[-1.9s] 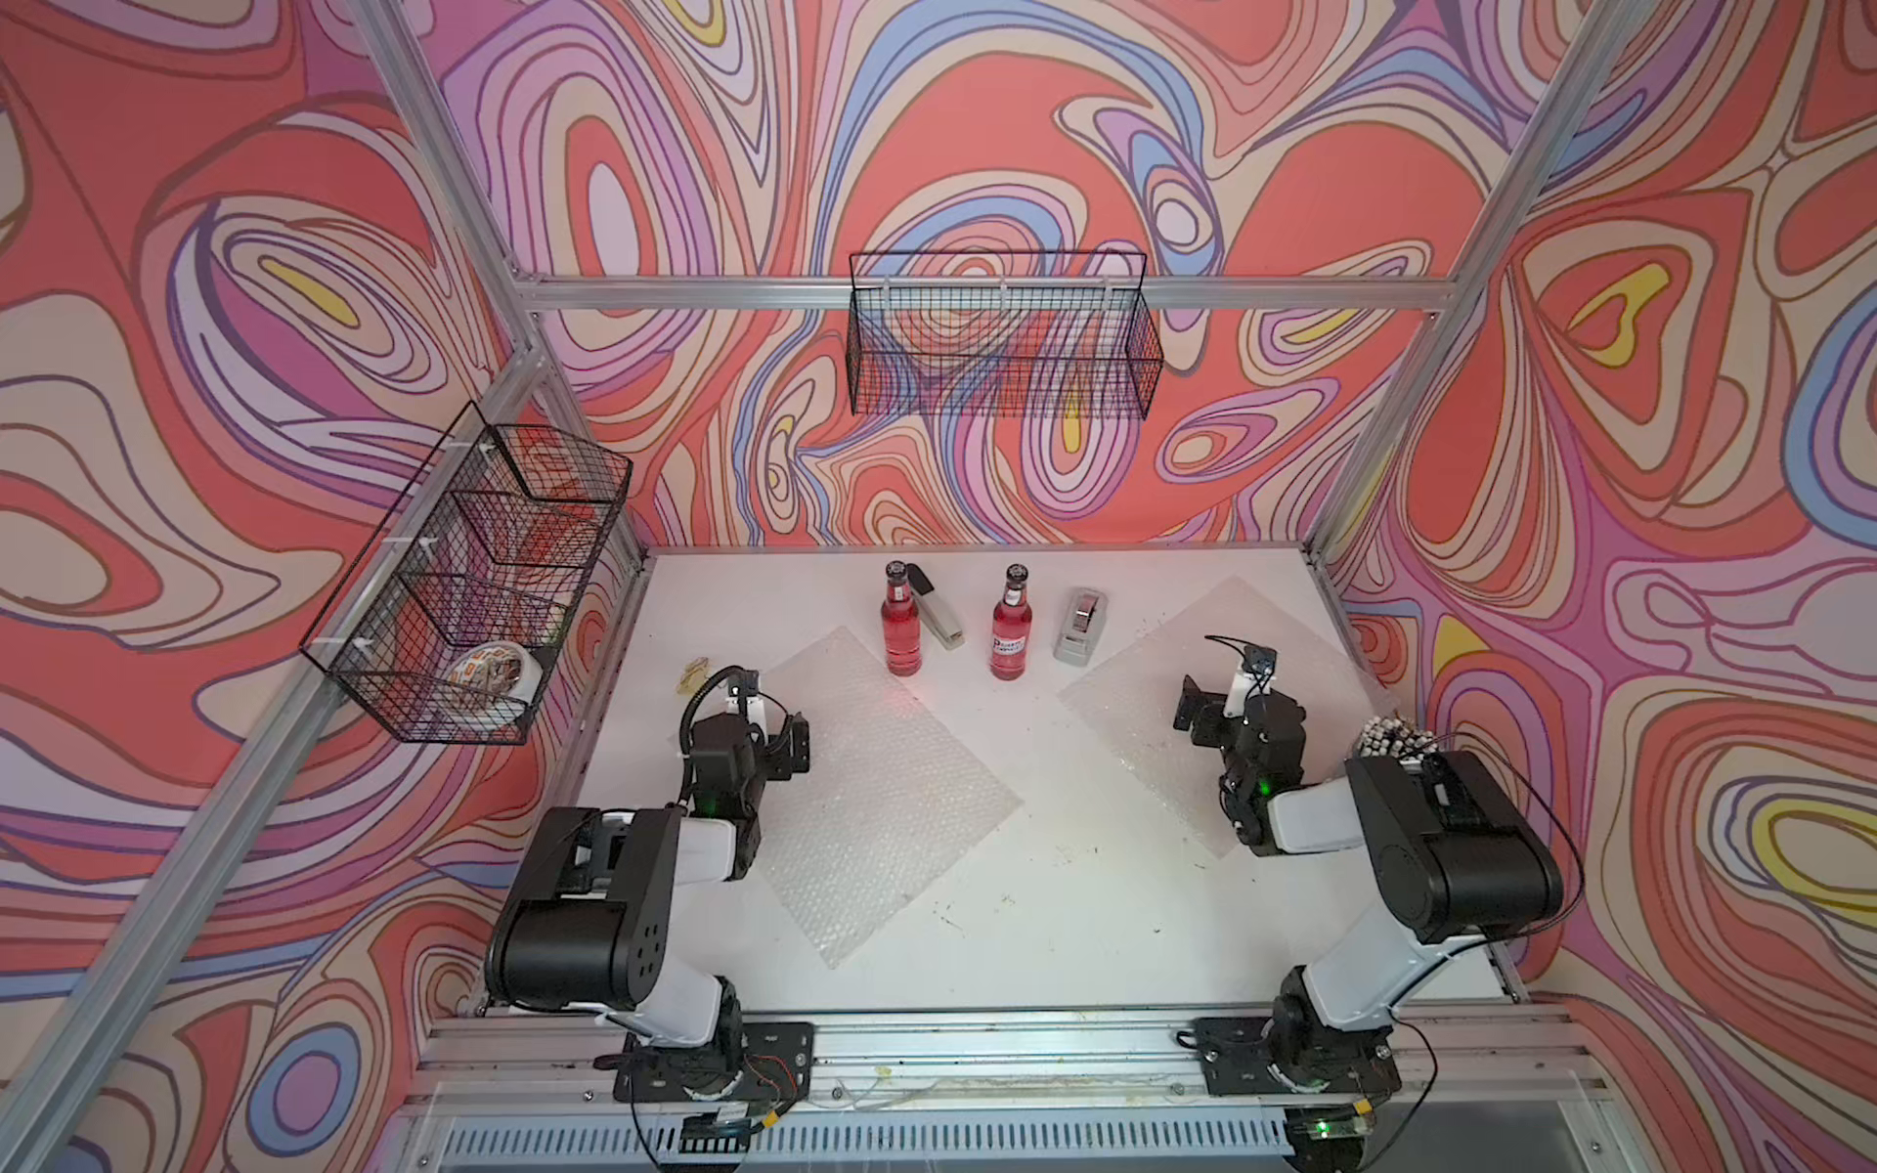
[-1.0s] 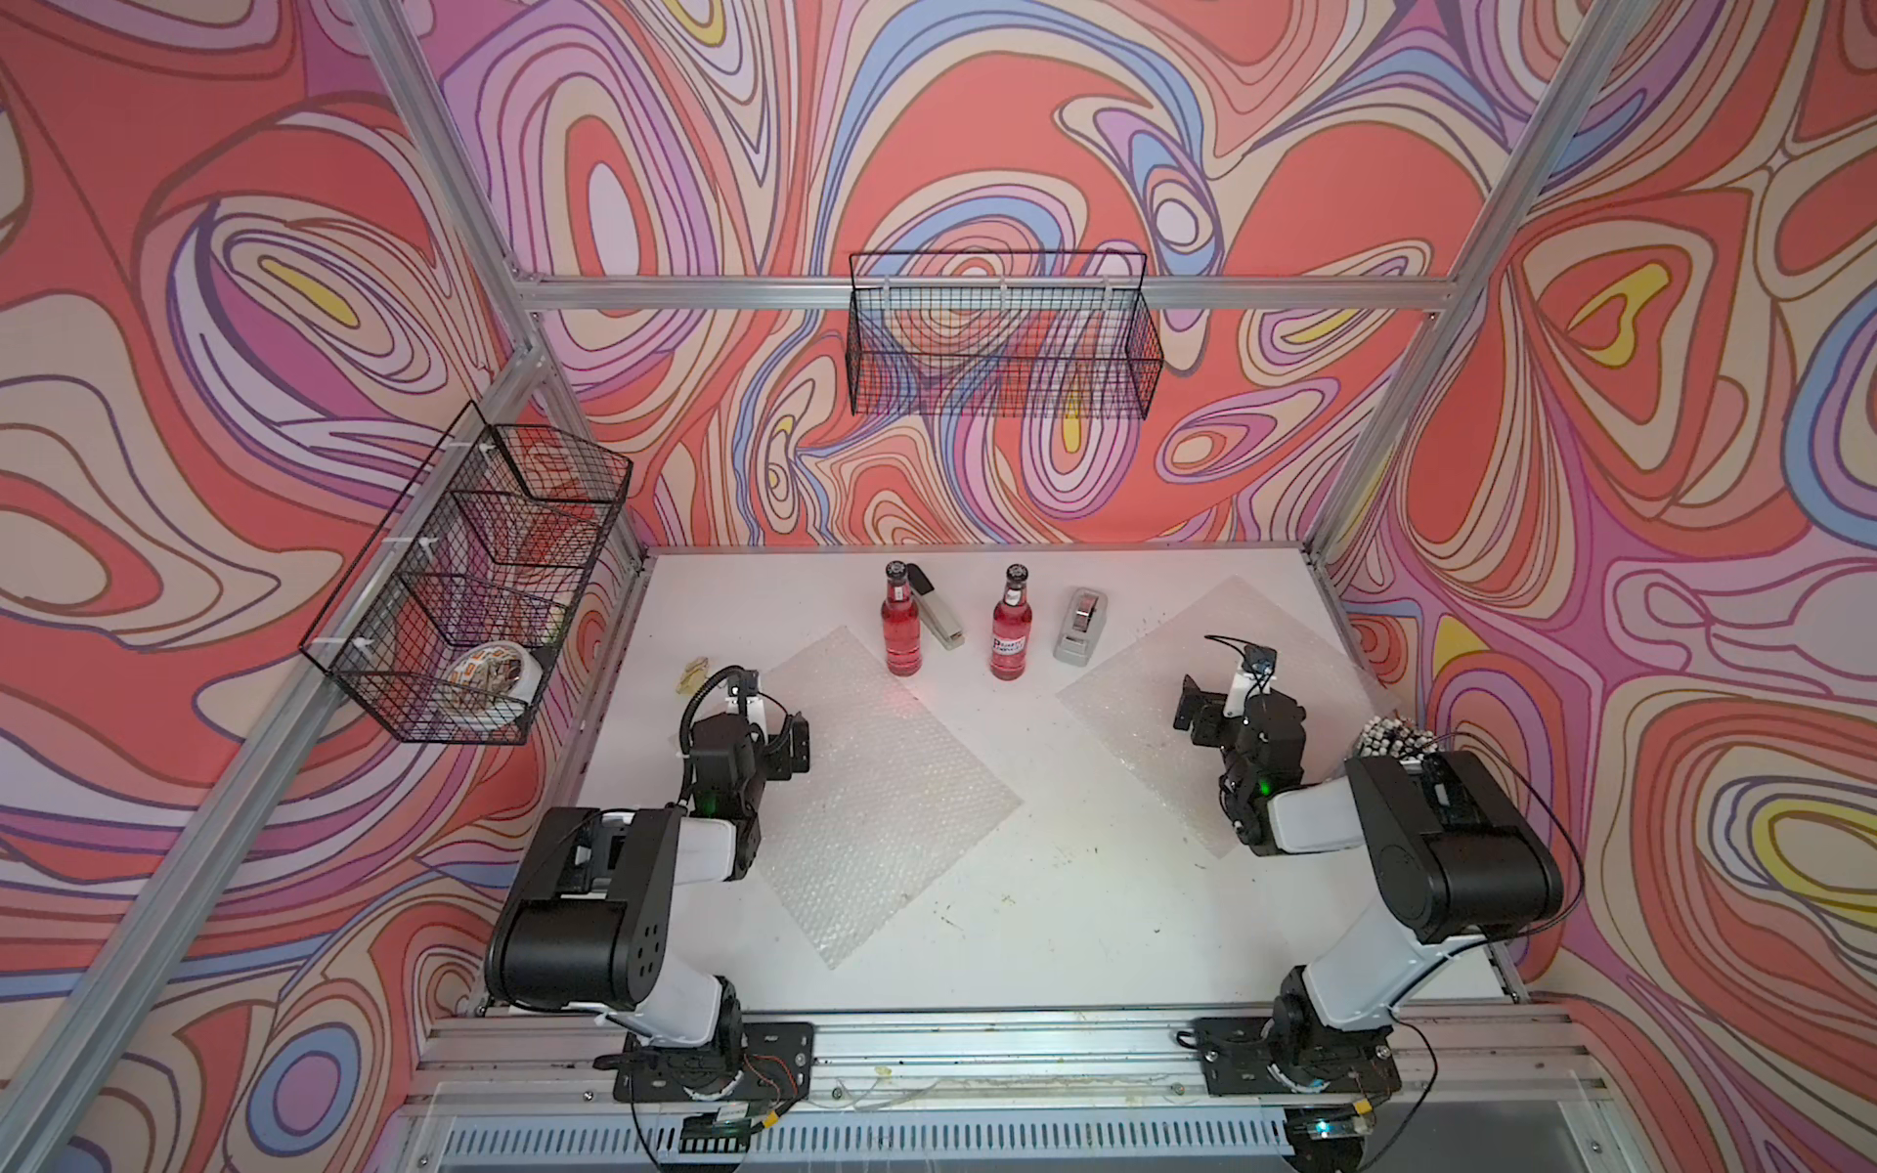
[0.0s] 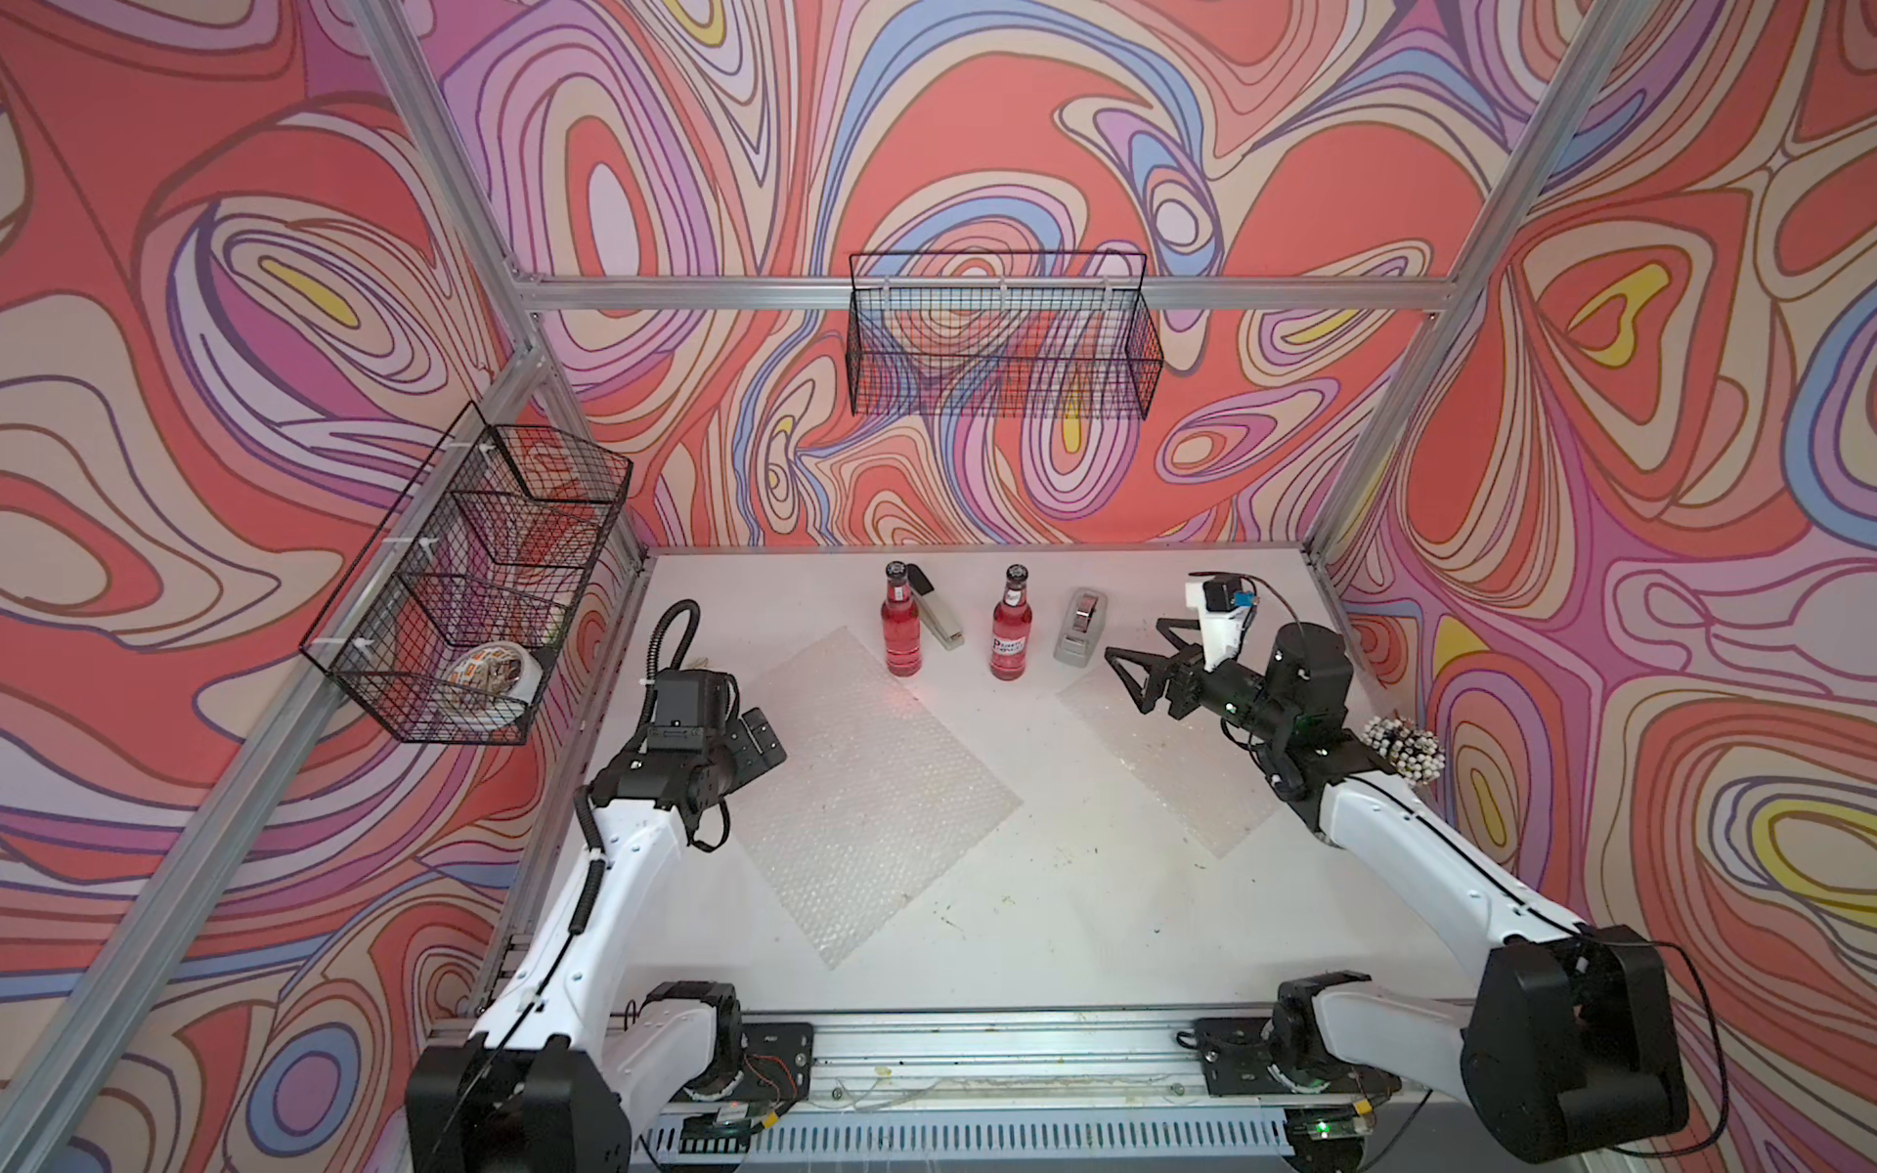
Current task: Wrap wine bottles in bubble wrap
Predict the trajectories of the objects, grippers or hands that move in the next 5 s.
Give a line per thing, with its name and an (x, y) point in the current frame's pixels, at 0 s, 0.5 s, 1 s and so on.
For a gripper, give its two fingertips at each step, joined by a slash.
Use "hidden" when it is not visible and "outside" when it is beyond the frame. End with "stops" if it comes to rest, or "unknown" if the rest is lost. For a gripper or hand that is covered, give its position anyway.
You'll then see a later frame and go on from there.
clear bubble wrap sheet: (856, 792) (856, 792) (862, 789) (867, 791) (880, 799) (903, 815) (908, 823) (914, 828) (926, 834) (951, 841) (965, 838)
robot's left gripper: (692, 780)/(762, 738) (725, 851)/(775, 810) (745, 836)/(761, 824) (752, 832)/(754, 831) (765, 844)/(766, 843) (835, 869)/(837, 869) (824, 872)/(825, 872) (817, 868)/(819, 868) (821, 862)/(823, 862) (845, 840)/(846, 840) (865, 811)/(867, 811)
robot's right gripper: (1108, 650)/(1157, 624) (1051, 693)/(1094, 659) (1049, 695)/(1092, 661) (1054, 701)/(1099, 667) (1058, 702)/(1104, 666) (1064, 706)/(1110, 668) (1027, 749)/(1061, 725) (979, 778)/(1005, 759) (998, 779)/(999, 778) (1041, 848)/(1043, 847) (1058, 864)/(1062, 863)

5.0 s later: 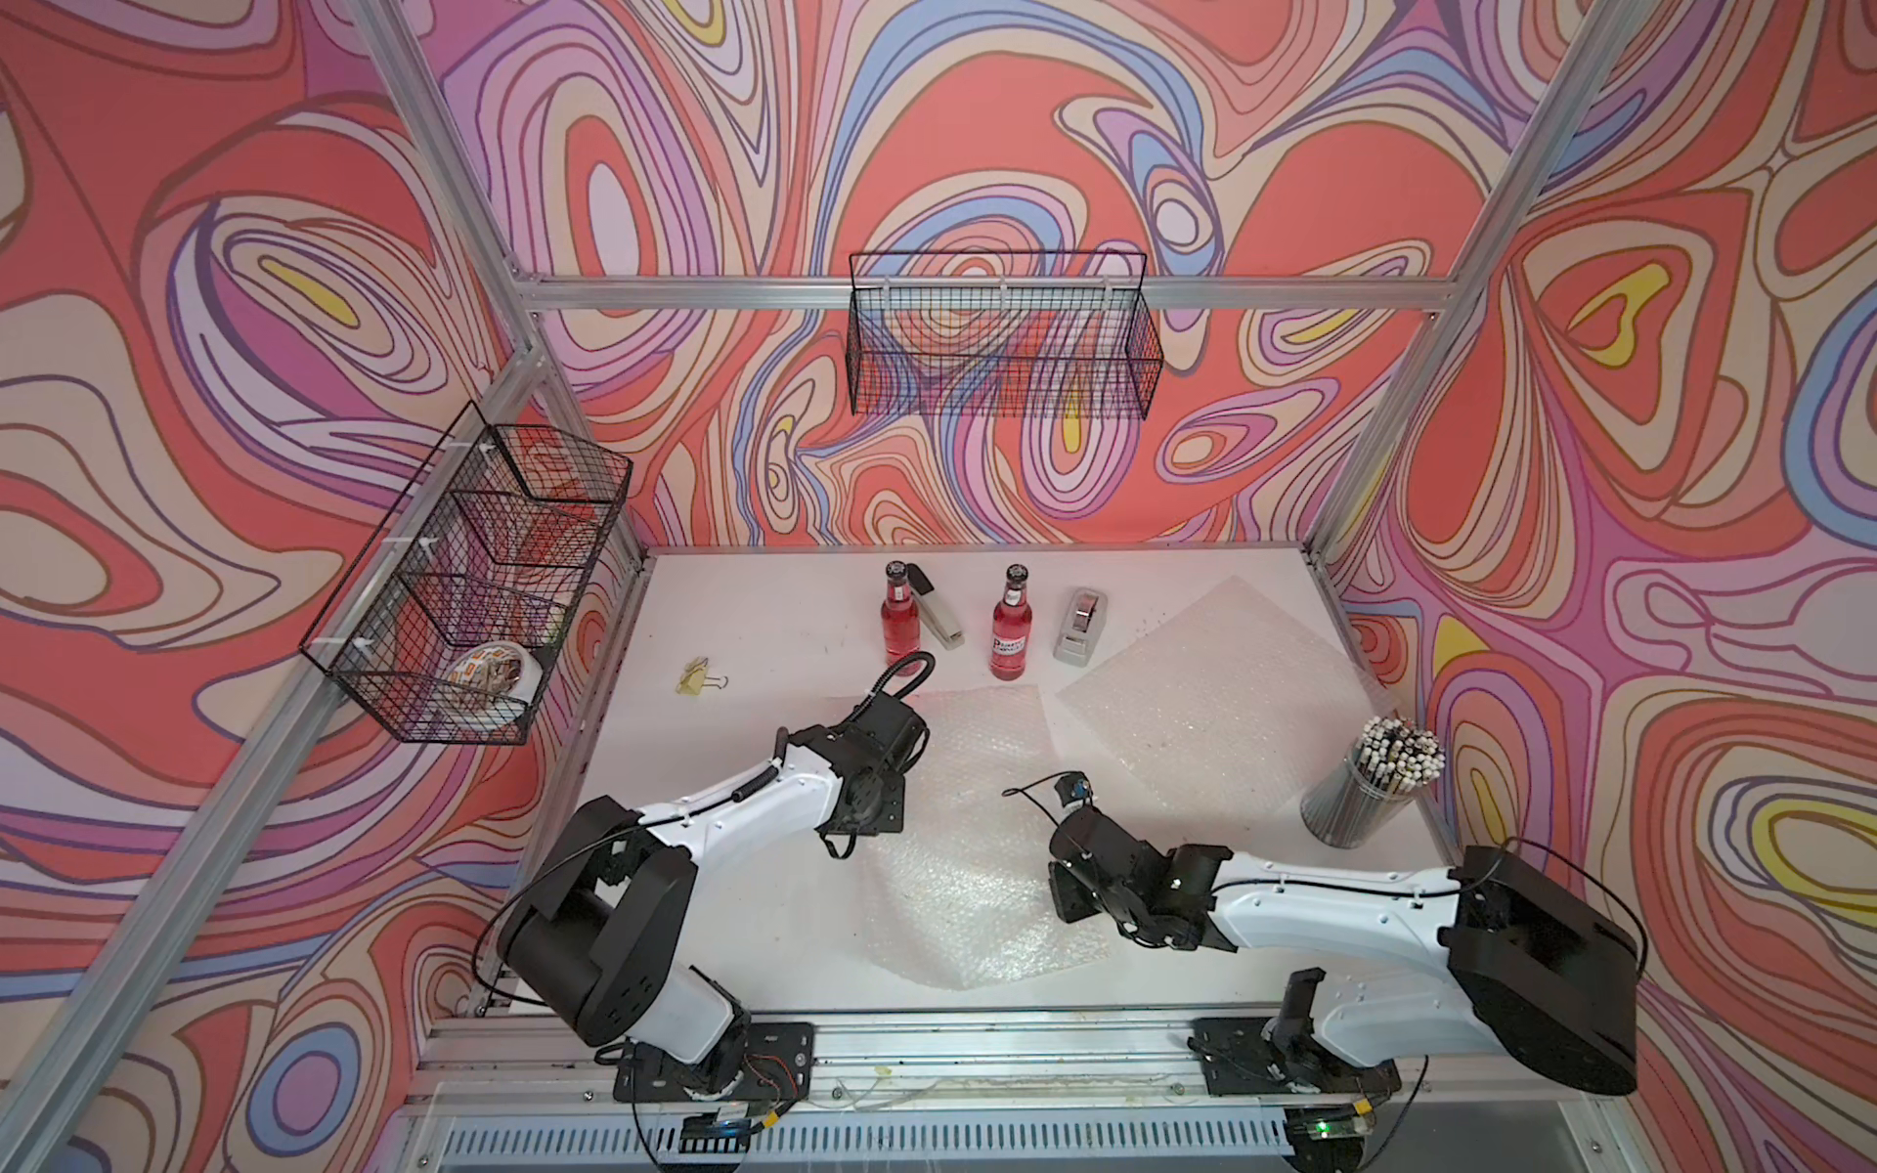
red bottle with white label: (1009, 628) (1009, 628) (1009, 628) (1009, 628) (1009, 628) (1006, 628) (1014, 635) (1035, 670) (1012, 792) (977, 836) (950, 853)
robot's left gripper: (866, 814)/(868, 814) (853, 803)/(864, 803) (824, 791)/(861, 791) (833, 772)/(907, 767) (843, 772)/(914, 764) (841, 776)/(911, 767) (836, 774)/(906, 765) (833, 775)/(903, 764) (821, 776)/(889, 760) (804, 781)/(871, 759) (770, 783)/(841, 759)
robot's right gripper: (1058, 866)/(1061, 865) (1037, 853)/(1061, 847) (1019, 765)/(1069, 751) (1007, 659)/(1057, 641) (989, 639)/(1028, 618) (990, 622)/(1019, 605) (992, 624)/(1019, 606) (1028, 644)/(1056, 617) (992, 800)/(1009, 756) (965, 843)/(977, 798) (926, 866)/(932, 821)

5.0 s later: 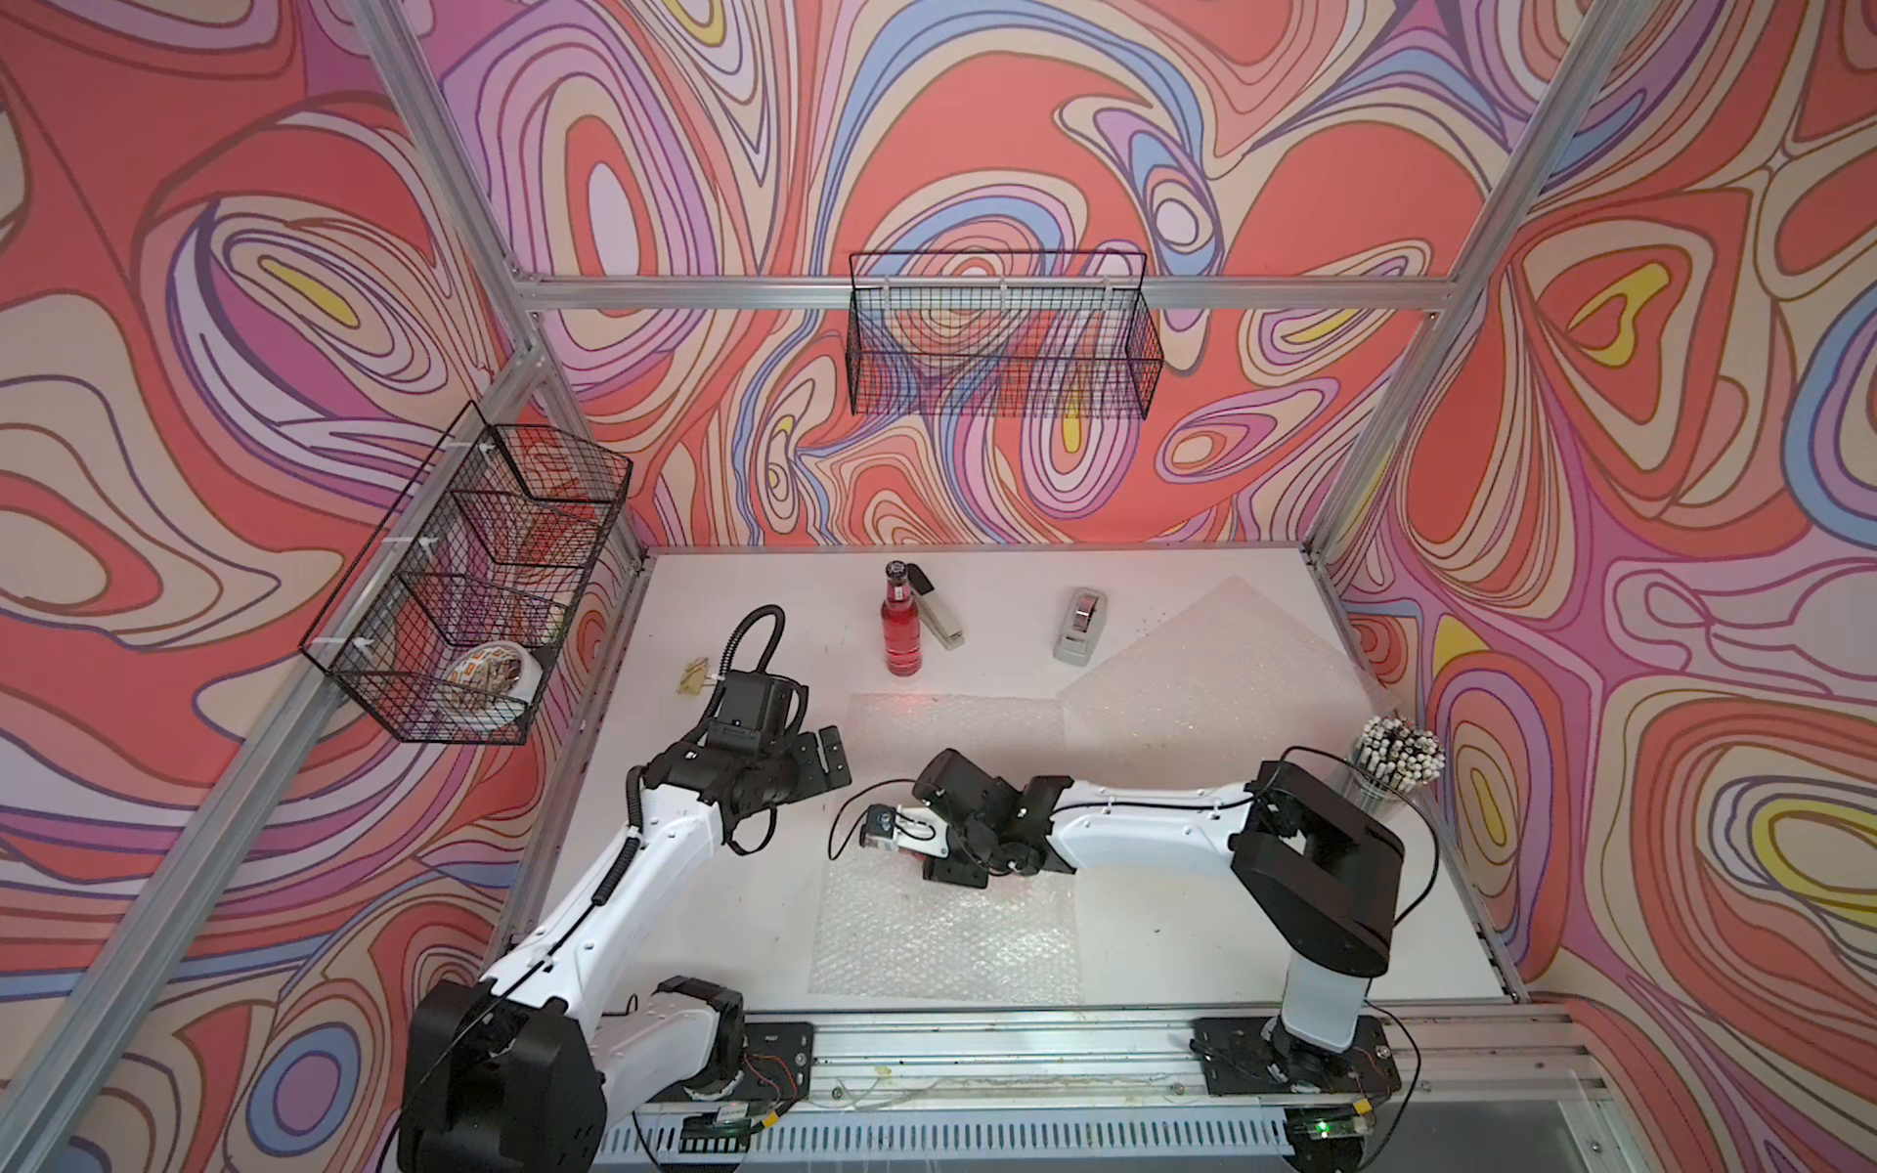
robot's left gripper: (770, 783)/(841, 759) (769, 789)/(841, 767) (778, 793)/(848, 771) (815, 798)/(878, 774) (841, 805)/(893, 785) (838, 802)/(890, 783) (837, 800)/(889, 782) (813, 750)/(871, 735) (811, 762)/(871, 758) (850, 820)/(900, 812) (888, 809)/(925, 800)
robot's right gripper: (926, 866)/(932, 821) (919, 880)/(919, 835) (924, 891)/(920, 845) (929, 882)/(929, 808) (982, 976)/(977, 913) (1005, 1001)/(999, 954) (997, 973)/(996, 968) (973, 901)/(973, 898) (967, 828)/(967, 826) (967, 817)/(969, 811) (971, 822)/(978, 801)

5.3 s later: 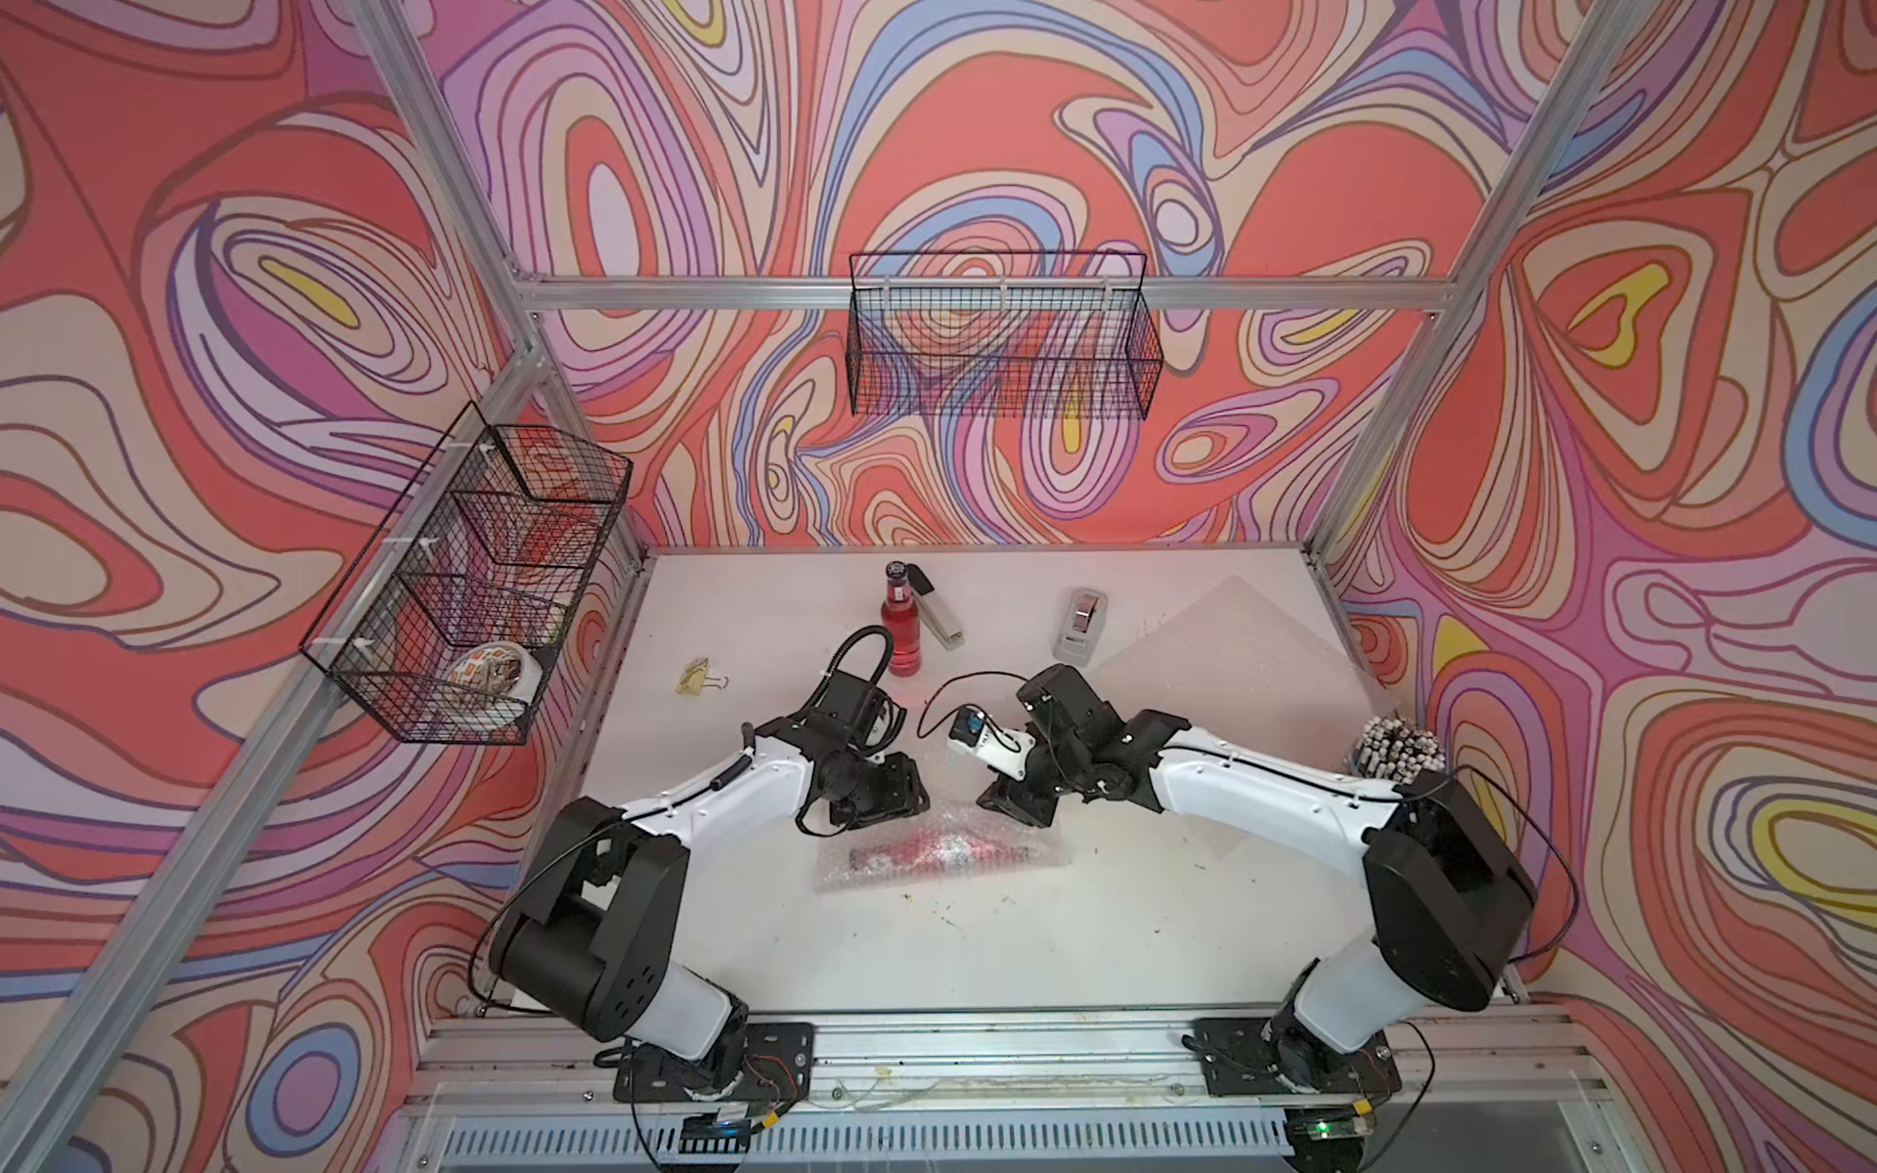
robot's left gripper: (893, 812)/(927, 803) (885, 818)/(919, 809) (882, 808)/(916, 800) (848, 779)/(892, 773) (809, 748)/(870, 761) (863, 806)/(888, 864) (894, 848)/(896, 914) (931, 820)/(921, 884) (931, 828)/(925, 872) stops
robot's right gripper: (981, 803)/(993, 770) (969, 843)/(976, 789) (962, 884)/(963, 822) (961, 887)/(962, 830) (960, 886)/(962, 848) (956, 894)/(959, 860) (950, 882)/(953, 855) (953, 880)/(955, 854) (955, 877)/(957, 850) (1003, 838)/(1014, 794) (1032, 848)/(1046, 793)

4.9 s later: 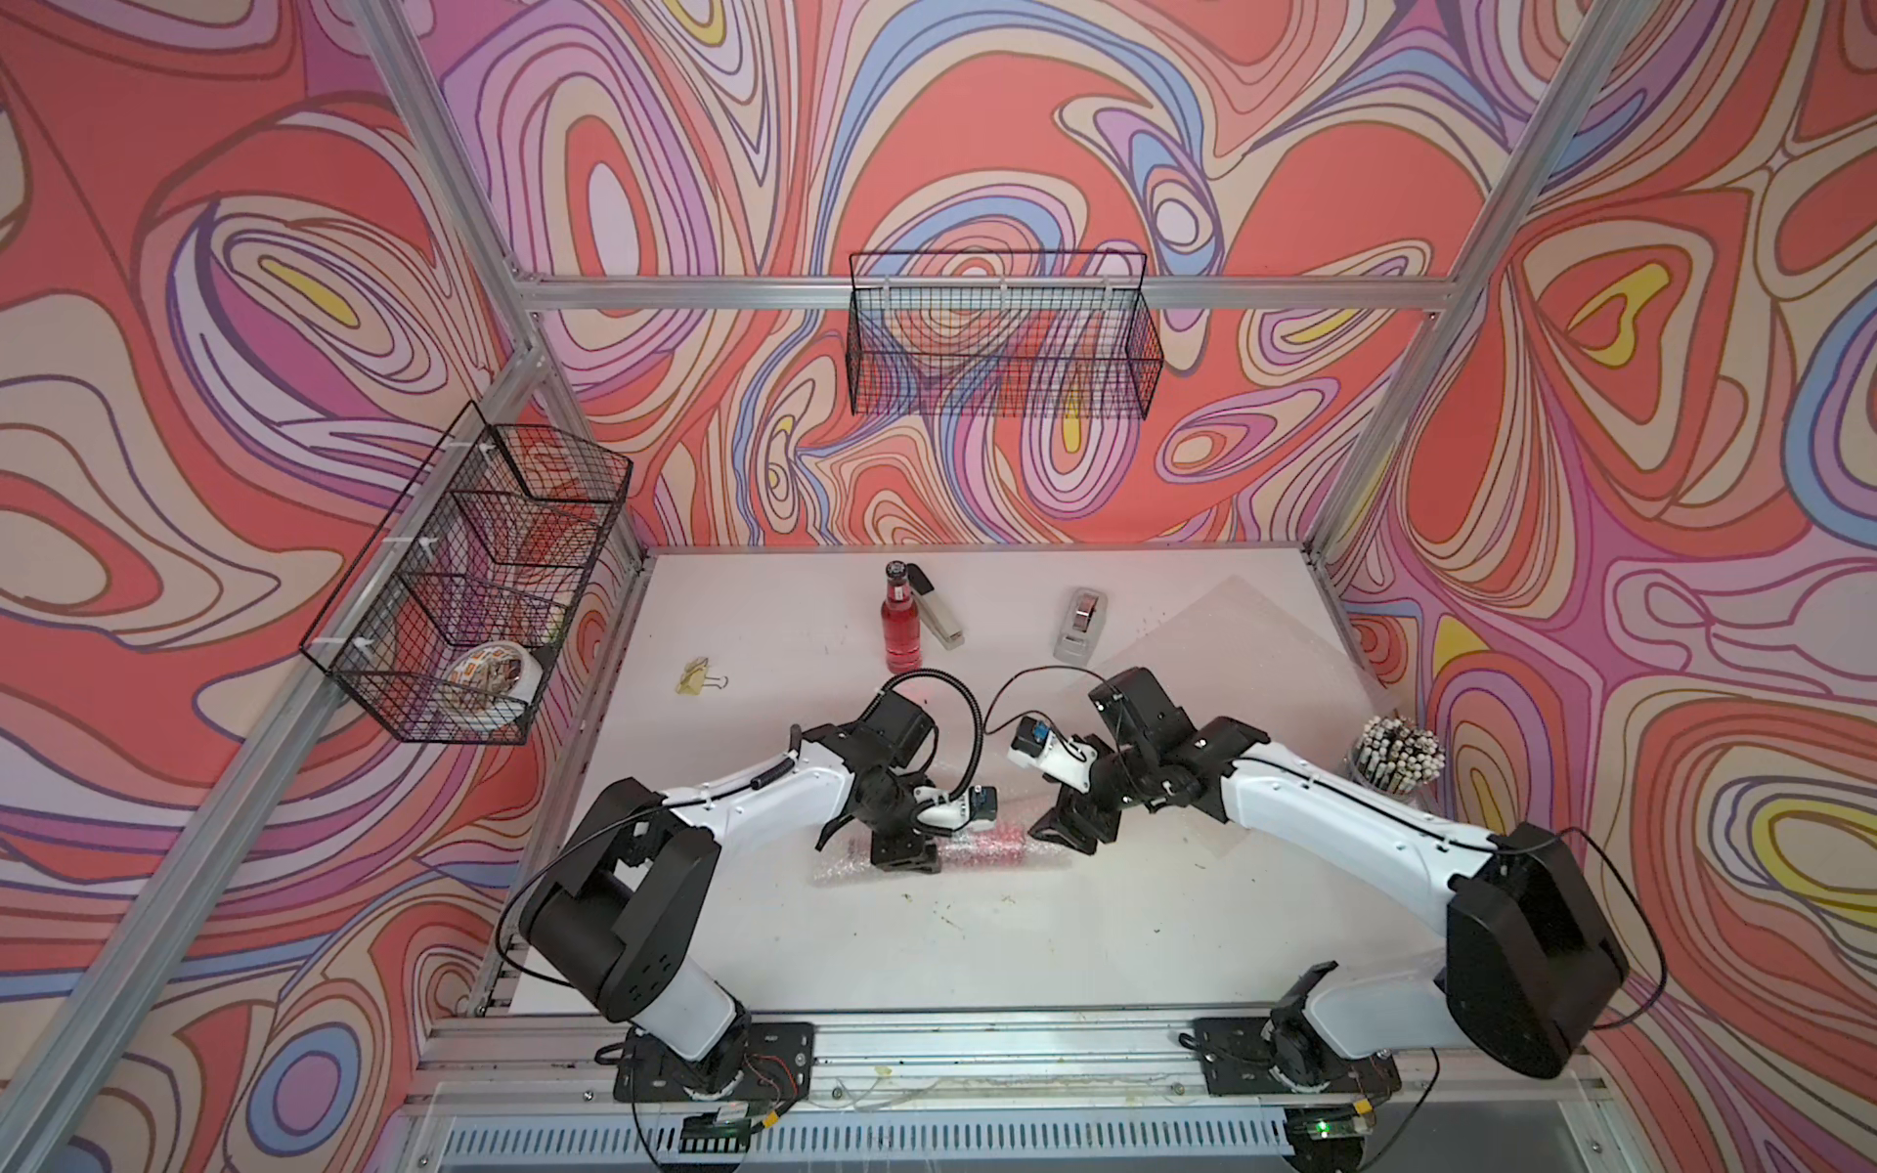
robot's left gripper: (935, 829)/(935, 868) (938, 830)/(940, 864) (938, 831)/(942, 862) (930, 788)/(938, 854) (840, 796)/(862, 878) (881, 806)/(880, 891) (922, 797)/(913, 857) (929, 806)/(924, 845) (931, 821)/(929, 856) (938, 815)/(939, 845) (941, 814)/(945, 840)
robot's right gripper: (1032, 833)/(1047, 781) (985, 906)/(981, 832) (971, 867)/(963, 818) (966, 864)/(960, 822) (949, 852)/(949, 814) (946, 838)/(949, 816) (948, 839)/(952, 823) (955, 844)/(963, 820) (1000, 808)/(1021, 770) (1035, 845)/(1053, 773) (984, 876)/(979, 801)

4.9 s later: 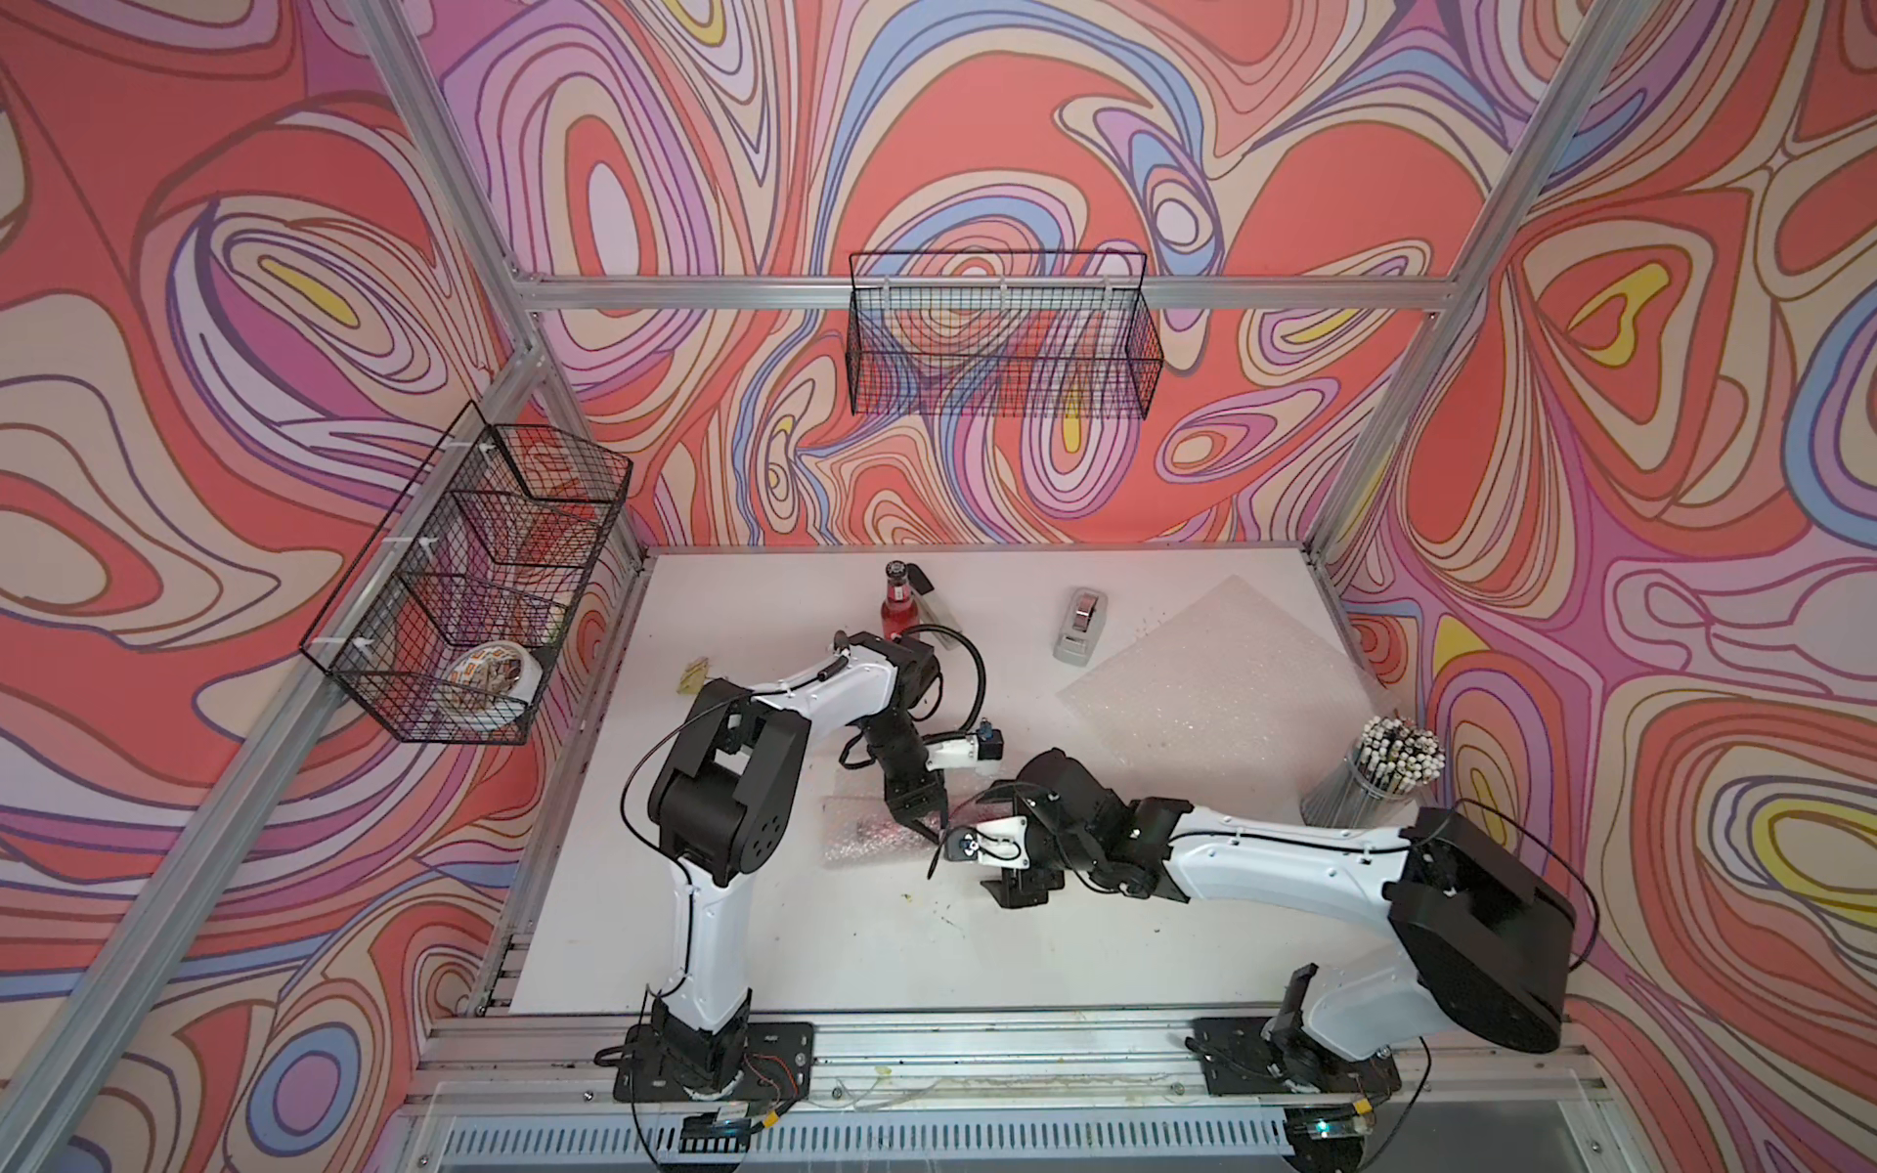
grey tape dispenser: (1079, 625) (1079, 625) (1079, 625) (1079, 625) (1079, 625) (1079, 625) (1079, 625) (1079, 625) (1079, 625) (1050, 643) (997, 677)
robot's left gripper: (941, 814)/(944, 840) (947, 807)/(953, 842) (890, 729)/(907, 795) (852, 726)/(877, 795) (852, 739)/(879, 807) (857, 741)/(890, 806) (878, 722)/(924, 769) (888, 716)/(941, 745) (887, 721)/(940, 748) (884, 724)/(938, 751) (876, 740)/(931, 766)
robot's right gripper: (984, 880)/(982, 803) (983, 849)/(978, 803) (968, 867)/(969, 823) (953, 869)/(957, 839) (952, 869)/(962, 826) (951, 836)/(964, 785) (1012, 688)/(1062, 668) (1049, 602)/(1102, 612) (1069, 612)/(1102, 622) (1053, 625)/(1087, 634) (971, 678)/(1008, 682)

